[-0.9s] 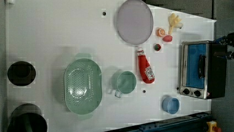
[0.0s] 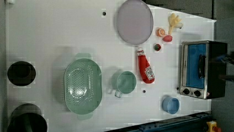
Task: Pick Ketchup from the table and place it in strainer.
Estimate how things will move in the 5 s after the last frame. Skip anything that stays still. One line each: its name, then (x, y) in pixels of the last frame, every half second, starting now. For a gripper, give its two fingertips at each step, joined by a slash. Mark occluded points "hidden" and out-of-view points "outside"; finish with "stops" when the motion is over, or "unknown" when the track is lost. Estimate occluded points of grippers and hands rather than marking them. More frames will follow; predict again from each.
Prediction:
red ketchup bottle: (146, 67) (146, 67) (146, 67) (146, 67) (145, 67) (146, 65) (151, 66) (170, 67) (186, 59) (148, 72) (117, 78)
black robot gripper: (219, 77)/(233, 79) (194, 75)/(209, 76) (168, 73)/(185, 74) (152, 73)/(168, 73) (142, 74)/(156, 74) (138, 75)/(151, 74) (143, 75)/(155, 75) (161, 78)/(175, 77) (172, 71)/(189, 74) (136, 84)/(150, 85) (104, 90)/(118, 91)

